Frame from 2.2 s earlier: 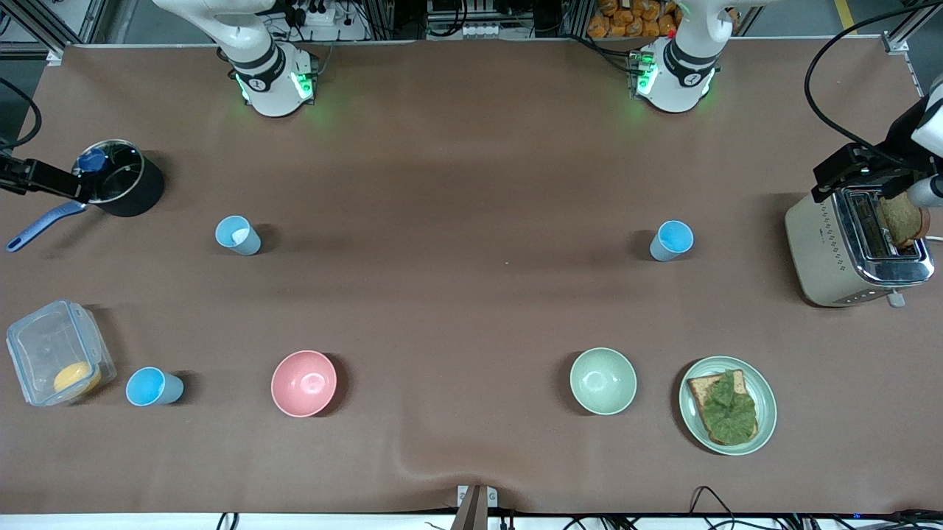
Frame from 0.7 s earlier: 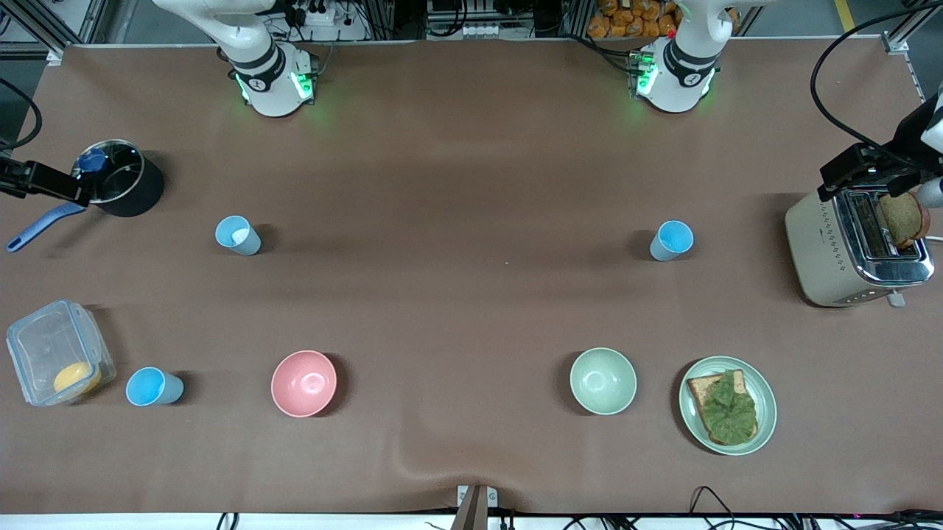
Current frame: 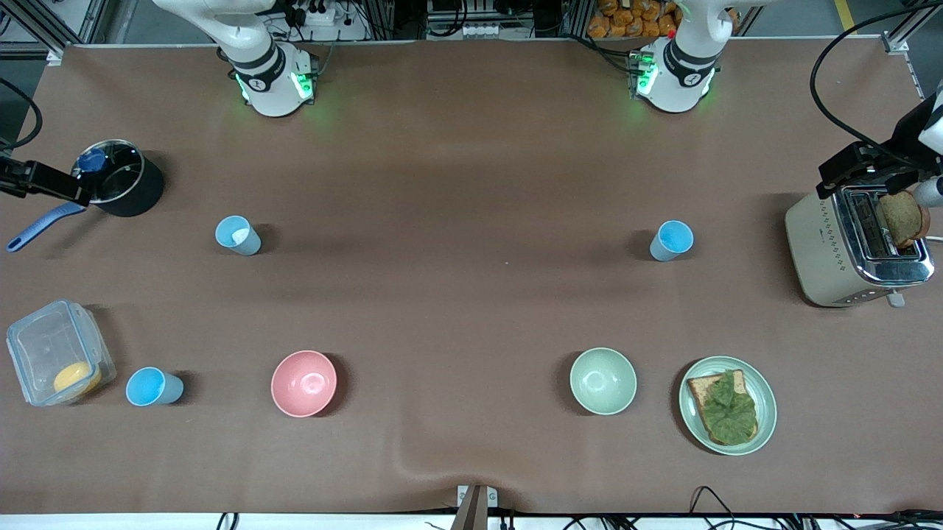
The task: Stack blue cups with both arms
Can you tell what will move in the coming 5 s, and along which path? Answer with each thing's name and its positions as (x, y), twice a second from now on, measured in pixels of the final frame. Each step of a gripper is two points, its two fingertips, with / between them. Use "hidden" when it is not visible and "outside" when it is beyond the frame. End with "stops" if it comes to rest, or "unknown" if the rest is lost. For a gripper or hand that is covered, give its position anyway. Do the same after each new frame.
light blue cup: (237, 236) (237, 236) (237, 236) (237, 236) (237, 236) (237, 236) (237, 237) (237, 238) (243, 239) (259, 239) (335, 244)
robot's right gripper: (28, 192)/(87, 200) (27, 191)/(85, 199) (32, 195)/(90, 202) (59, 240)/(109, 244) (129, 262)/(172, 264) (162, 255)/(202, 254) (179, 245)/(217, 243) (192, 240)/(221, 238) (214, 238)/(219, 237) (232, 233)/(233, 233) (311, 240)/(313, 240)

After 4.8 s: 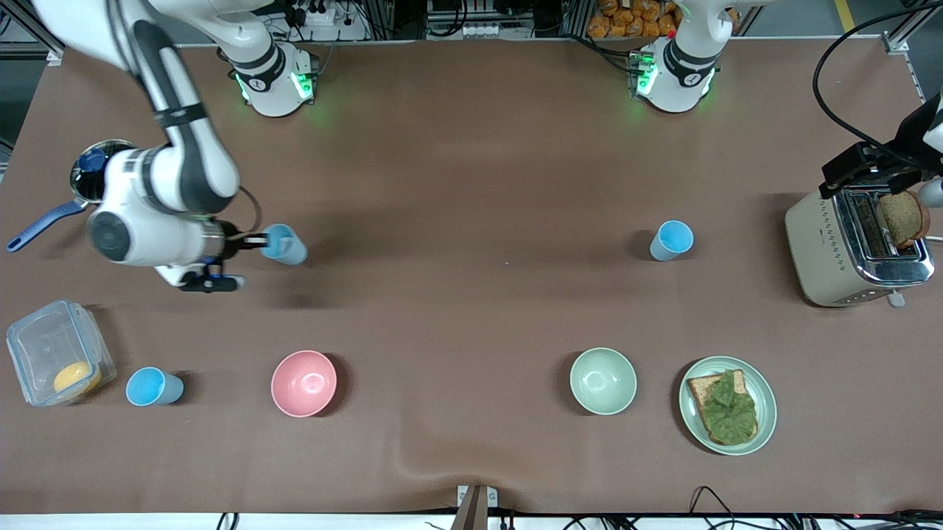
light blue cup: (284, 244) (405, 245) (478, 252) (489, 252) stops
robot's left gripper: (825, 194)/(889, 188) (826, 194)/(889, 189) (824, 194)/(888, 189) (823, 194)/(887, 189) (817, 196)/(880, 192) (802, 216)/(861, 211) (736, 240)/(789, 240) (666, 258)/(709, 261) (639, 244)/(678, 246) (642, 238)/(679, 238) (648, 238)/(670, 238)
robot's right gripper: (264, 241)/(265, 241) (393, 239)/(395, 239) (464, 243)/(465, 244) (467, 244)/(482, 247) (424, 254)/(464, 264) (326, 272)/(368, 282) (221, 289)/(265, 297) (136, 276)/(184, 284) (40, 204)/(90, 217) (46, 176)/(101, 185) (45, 176)/(103, 185)

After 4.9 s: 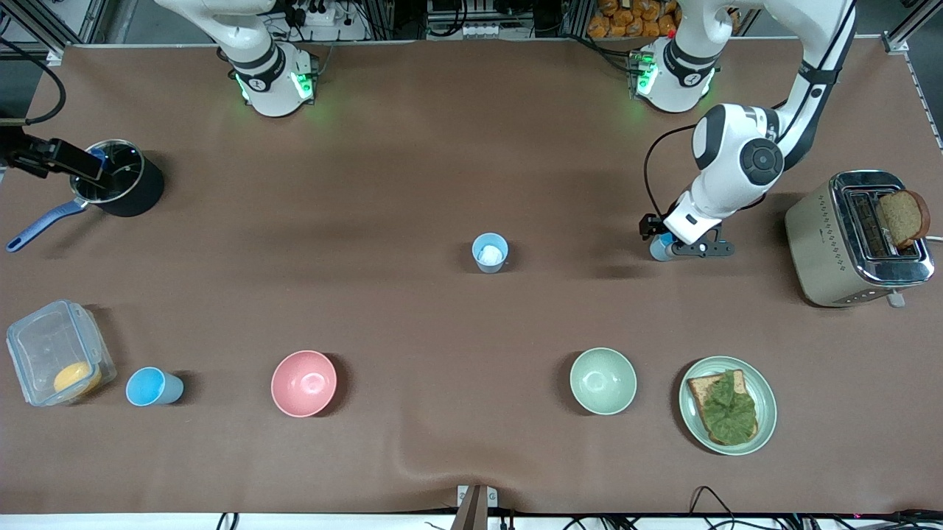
light blue cup: (672, 240) (673, 245) (666, 258) (565, 233) (493, 232) (489, 245) stops
robot's left gripper: (645, 238)/(674, 238) (660, 241)/(663, 241) (656, 251)/(657, 251) (551, 223)/(552, 223) (478, 216)/(479, 217) (473, 232)/(474, 232) (475, 233)/(476, 233) (477, 233)/(479, 234) (480, 245)/(502, 247) (597, 268)/(643, 261) (765, 198)/(820, 196)

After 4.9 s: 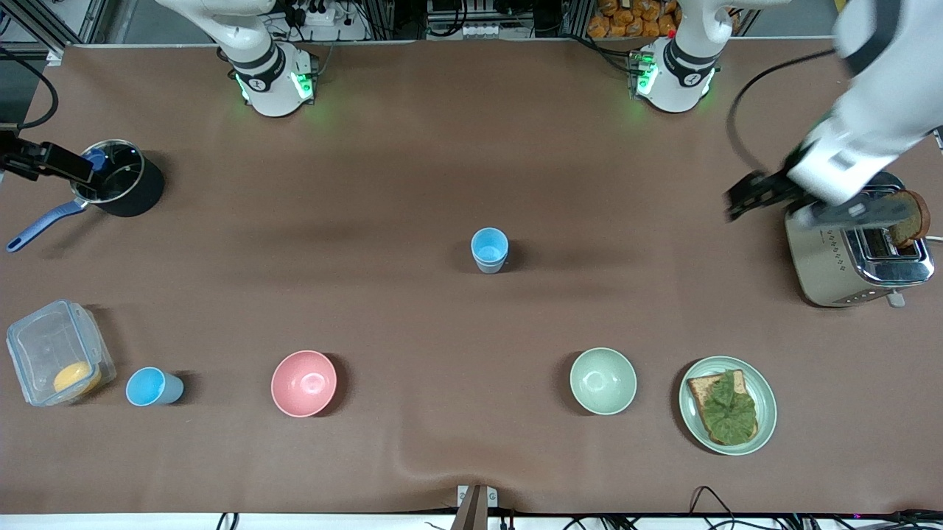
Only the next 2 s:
robot's left gripper: (734, 216)/(787, 213) (779, 175)/(836, 172) (808, 179)/(868, 174) (819, 182)/(880, 176) (818, 184)/(878, 179)

